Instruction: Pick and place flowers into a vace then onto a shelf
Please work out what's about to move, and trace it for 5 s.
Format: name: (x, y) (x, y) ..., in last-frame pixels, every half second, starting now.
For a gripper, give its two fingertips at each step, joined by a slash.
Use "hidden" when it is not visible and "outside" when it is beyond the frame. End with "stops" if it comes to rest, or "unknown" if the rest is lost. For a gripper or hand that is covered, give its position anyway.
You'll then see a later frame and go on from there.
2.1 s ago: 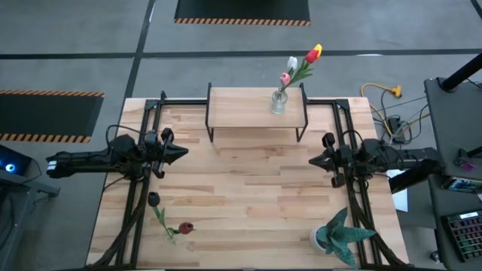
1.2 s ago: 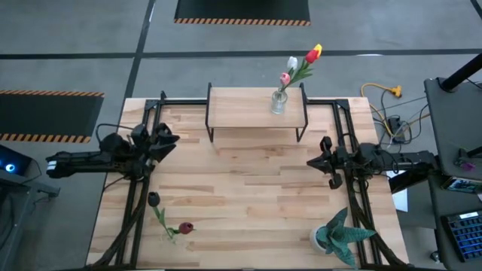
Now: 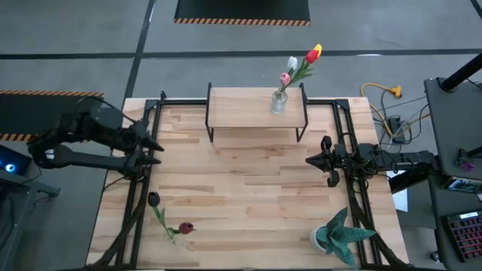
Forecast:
robot's left gripper: (169, 151)/(167, 161) (159, 168)/(158, 177) (154, 194)/(155, 199) (163, 200)/(172, 198) (167, 206)/(178, 204) (177, 207)/(188, 205) (199, 207)/(206, 208) (184, 213)/(193, 213) (171, 225)/(182, 226) (166, 230)/(177, 232) (170, 233)/(180, 236)

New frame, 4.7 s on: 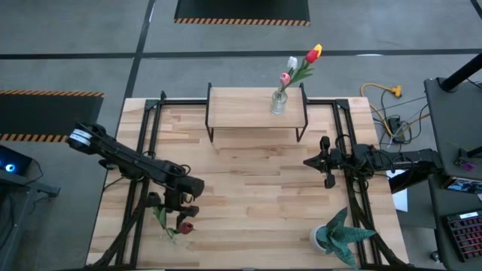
glass vase with two dark tulips: (171, 224) (170, 225) (170, 226) (168, 226) (167, 226) (166, 225) (166, 225) (175, 224) (189, 213) (202, 202) (210, 195)
robot's left gripper: (167, 230)/(178, 232) (166, 236)/(177, 239) (166, 240)/(176, 244) (164, 241)/(175, 244) (162, 241)/(173, 245) (160, 243)/(169, 246) (156, 244)/(165, 247) (169, 245)/(179, 248) (199, 231)/(209, 230) (222, 218)/(232, 216) (226, 212)/(236, 209)
robot's right gripper: (303, 163)/(303, 162) (303, 163)/(303, 162) (303, 163)/(303, 162) (303, 163)/(303, 163) (303, 163)/(303, 163) (303, 163)/(303, 163) (303, 163)/(303, 163) (304, 162)/(304, 162) (304, 161)/(304, 160) (304, 166)/(303, 159) (298, 168)/(295, 154)

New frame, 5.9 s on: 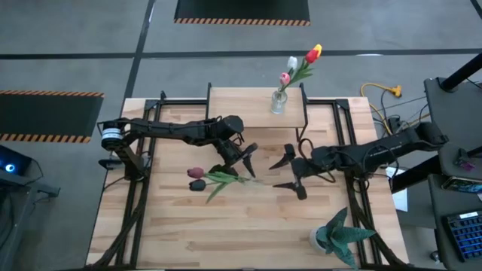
glass vase with two dark tulips: (224, 181) (226, 180) (228, 179) (227, 178) (228, 179) (232, 187) (242, 173) (253, 147) (246, 118) (231, 89) (226, 81)
robot's left gripper: (245, 182)/(253, 176) (247, 180)/(254, 174) (251, 176)/(258, 169) (252, 176)/(259, 169) (251, 175)/(261, 166) (248, 156)/(257, 146) (247, 132)/(249, 128) (237, 107)/(237, 116) (204, 122)/(204, 122) (193, 130)/(193, 130) (193, 130)/(193, 130)
robot's right gripper: (274, 186)/(270, 170) (261, 186)/(259, 171) (253, 183)/(253, 168) (251, 182)/(251, 170) (251, 181)/(251, 169) (253, 187)/(251, 175) (263, 183)/(261, 171) (267, 173)/(265, 161) (253, 149)/(256, 139) (233, 118)/(240, 110) (224, 103)/(232, 97)

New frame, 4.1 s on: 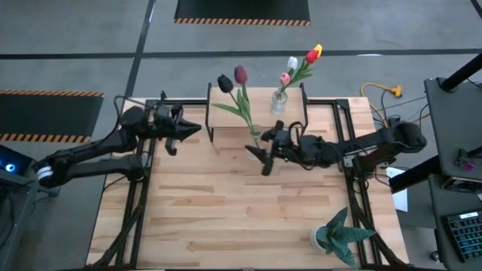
glass vase with two dark tulips: (243, 111) (228, 84) (226, 80) (231, 76) (234, 78) (236, 80) (234, 81) (236, 83) stops
robot's left gripper: (200, 125)/(200, 125) (192, 130)/(192, 130) (193, 130)/(193, 130) (193, 130)/(193, 130) (193, 130)/(193, 130) (193, 130)/(193, 130) (193, 133)/(193, 133) (193, 133)/(193, 133) (192, 133)/(192, 133) (190, 134)/(190, 134) (195, 143)/(195, 143)
robot's right gripper: (248, 145)/(251, 135) (230, 113)/(237, 106) (224, 102)/(232, 96) (229, 98)/(238, 93) (233, 100)/(242, 97) (233, 104)/(243, 100) (228, 107)/(241, 100) (228, 110)/(244, 100) (237, 125)/(253, 113) (261, 162)/(261, 154) (289, 159)/(289, 159)

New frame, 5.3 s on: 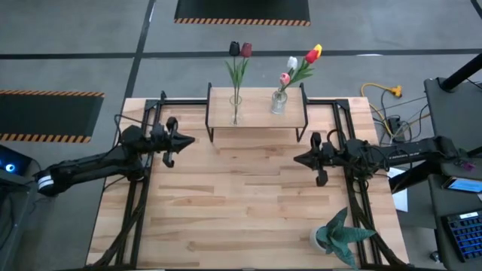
robot's left gripper: (195, 139)/(195, 139) (197, 146)/(197, 146) (195, 153)/(195, 153) (188, 153)/(188, 153) (186, 153)/(186, 153) (186, 153)/(186, 153) (188, 155)/(188, 155) (188, 155)/(188, 155) (190, 156)/(190, 156) (192, 157)/(192, 157) (194, 158)/(194, 158)
robot's right gripper: (293, 158)/(293, 158) (294, 154)/(294, 154) (295, 152)/(295, 152) (300, 157)/(300, 157) (303, 153)/(303, 153) stops

